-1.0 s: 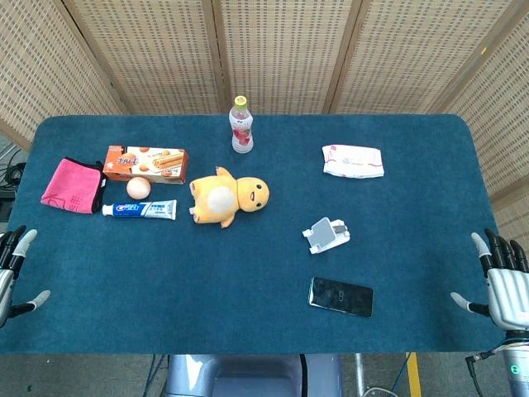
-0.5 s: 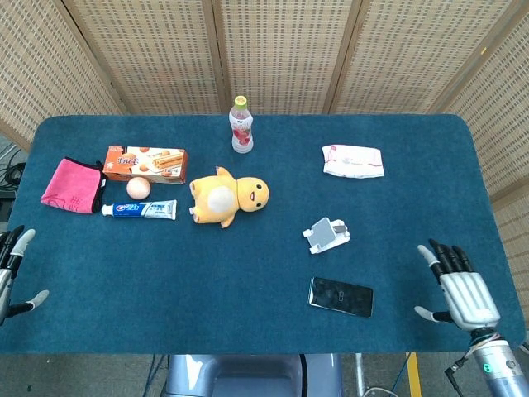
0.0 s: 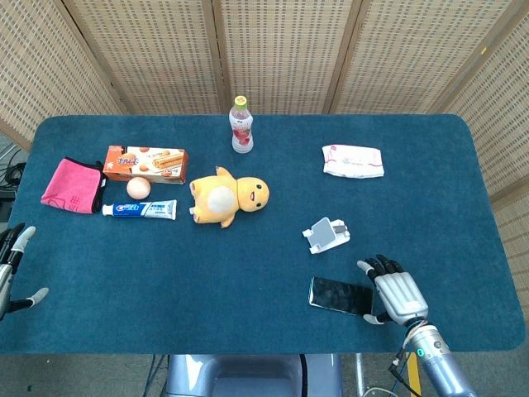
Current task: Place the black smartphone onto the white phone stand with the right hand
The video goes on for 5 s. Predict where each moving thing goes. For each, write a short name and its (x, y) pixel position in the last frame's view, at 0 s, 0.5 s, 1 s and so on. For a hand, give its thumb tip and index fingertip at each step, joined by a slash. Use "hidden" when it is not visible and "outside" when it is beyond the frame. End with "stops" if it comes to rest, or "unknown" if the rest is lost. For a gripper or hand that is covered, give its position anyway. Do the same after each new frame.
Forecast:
black smartphone: (341, 296) (341, 296) (341, 296) (341, 296) (341, 296) (341, 290) (341, 261) (337, 235) (340, 228) (347, 226) (345, 225)
right robot hand: (365, 316)/(359, 263) (345, 322)/(342, 273) (344, 319)/(341, 274) (344, 315)/(343, 273) (344, 314)/(344, 275) (347, 310)/(346, 270) (350, 279)/(343, 243) (348, 250)/(328, 221) (351, 243)/(323, 215) (357, 239)/(331, 211) (356, 238)/(330, 210)

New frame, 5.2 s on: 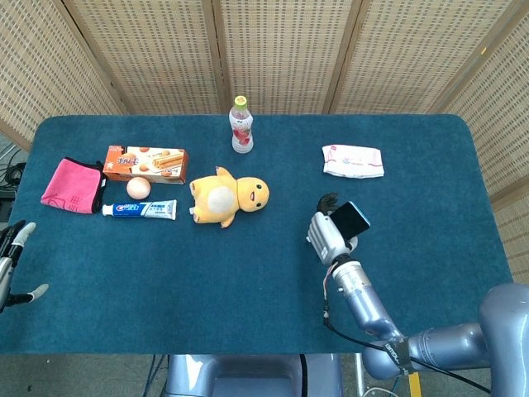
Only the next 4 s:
black smartphone: (341, 226) (335, 231) (330, 234) (330, 234) (331, 231) stops
right robot hand: (354, 237)/(327, 211) (349, 242)/(322, 217) (345, 244)/(317, 221) (345, 244)/(317, 220) (346, 242)/(318, 217) (346, 240)/(319, 215) (350, 241)/(319, 215) (353, 245)/(317, 215) (359, 246)/(338, 218)

